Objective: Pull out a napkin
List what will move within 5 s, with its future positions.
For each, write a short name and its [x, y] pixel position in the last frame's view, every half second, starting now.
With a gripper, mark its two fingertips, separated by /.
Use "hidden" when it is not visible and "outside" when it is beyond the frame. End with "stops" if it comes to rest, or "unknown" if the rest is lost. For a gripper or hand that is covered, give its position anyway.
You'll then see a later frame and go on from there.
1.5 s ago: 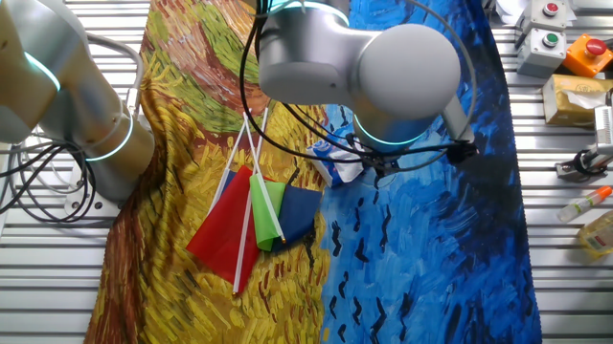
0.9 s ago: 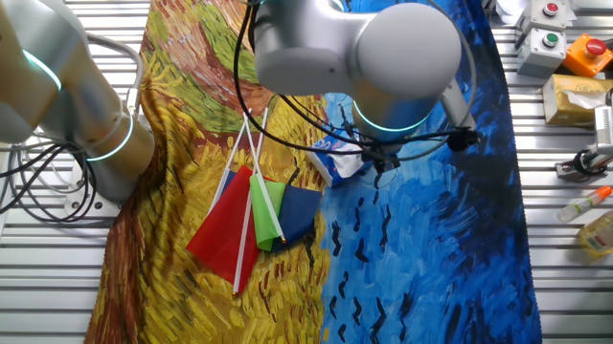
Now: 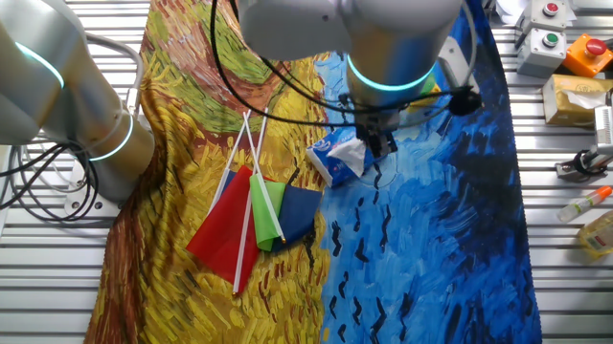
white napkin: [349, 153] [356, 147] [363, 142] [369, 136] [375, 126] [383, 118] [393, 107] [407, 87] [412, 77] [414, 69] [414, 63]
gripper: [368, 143]/[368, 143] [373, 130]/[373, 130] [386, 120]/[386, 120] [393, 113]/[393, 113] [400, 104]/[400, 104] [409, 93]/[409, 93] [422, 78]/[422, 78] [436, 61]/[436, 61] [445, 48]/[445, 48] [448, 41]/[448, 41] [448, 38]/[448, 38]

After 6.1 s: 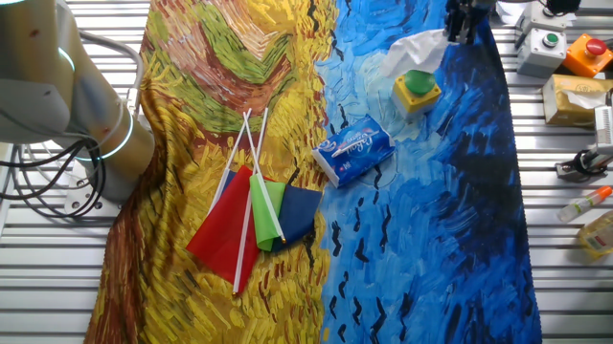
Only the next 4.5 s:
white napkin: [417, 54] [414, 59] [442, 74] stops
gripper: [446, 38]/[446, 38] [444, 44]/[444, 44] [443, 39]/[443, 51] [444, 29]/[444, 60] [444, 29]/[442, 63] [441, 45]/[441, 58] [437, 62]/[437, 62] [435, 70]/[435, 70] [427, 86]/[427, 86] [424, 93]/[424, 93]

